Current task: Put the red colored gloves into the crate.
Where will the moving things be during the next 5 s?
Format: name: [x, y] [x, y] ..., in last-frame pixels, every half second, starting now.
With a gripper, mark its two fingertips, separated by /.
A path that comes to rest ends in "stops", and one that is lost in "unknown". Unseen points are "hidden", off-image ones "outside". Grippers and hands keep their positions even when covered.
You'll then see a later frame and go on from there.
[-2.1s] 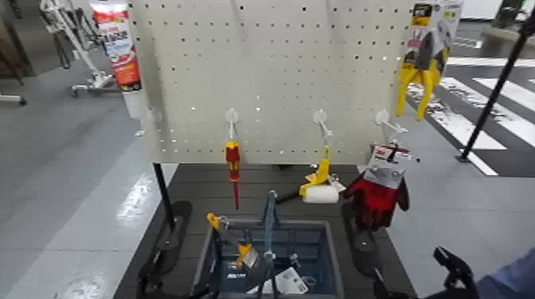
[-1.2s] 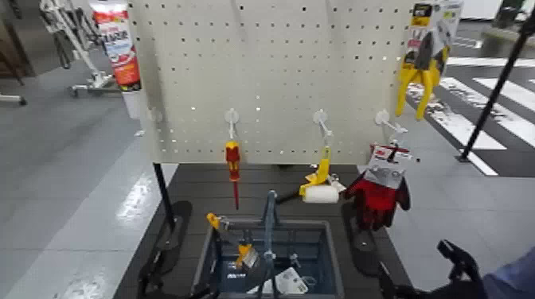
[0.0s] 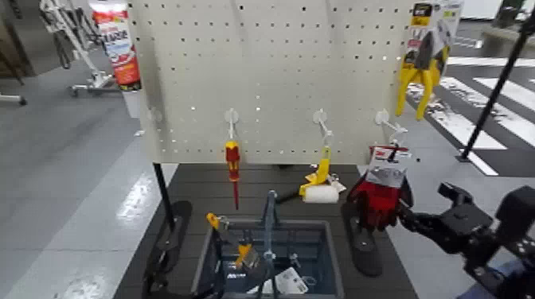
red work gloves: [382, 188] [380, 188] [380, 188] [381, 188] [380, 188] [380, 187] [379, 184] [382, 180] [385, 176] [373, 186] [361, 197]
robot's right gripper: [399, 209]/[442, 190] [393, 195]/[429, 175] [391, 185]/[424, 165] [386, 181]/[416, 160] [373, 177]/[401, 155] [368, 171]/[384, 157] [370, 163]/[372, 162] [371, 162]/[372, 161] [376, 155]/[377, 154] [381, 153]/[383, 152] [369, 161]/[371, 160]

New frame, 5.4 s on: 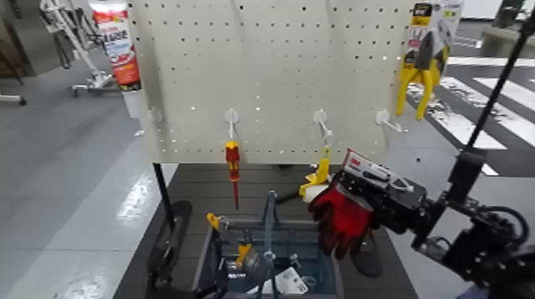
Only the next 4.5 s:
red work gloves: [352, 205] [328, 221] [310, 236] [308, 244] [305, 255] [293, 271] stops
robot's right gripper: [343, 177]/[344, 175] [317, 195]/[318, 193] [300, 208]/[301, 206] [298, 219]/[300, 217] [300, 229]/[308, 221] [302, 241]/[322, 218] [312, 238]/[338, 212] [347, 250]/[392, 227] [371, 281]/[426, 259] [369, 287]/[427, 264]

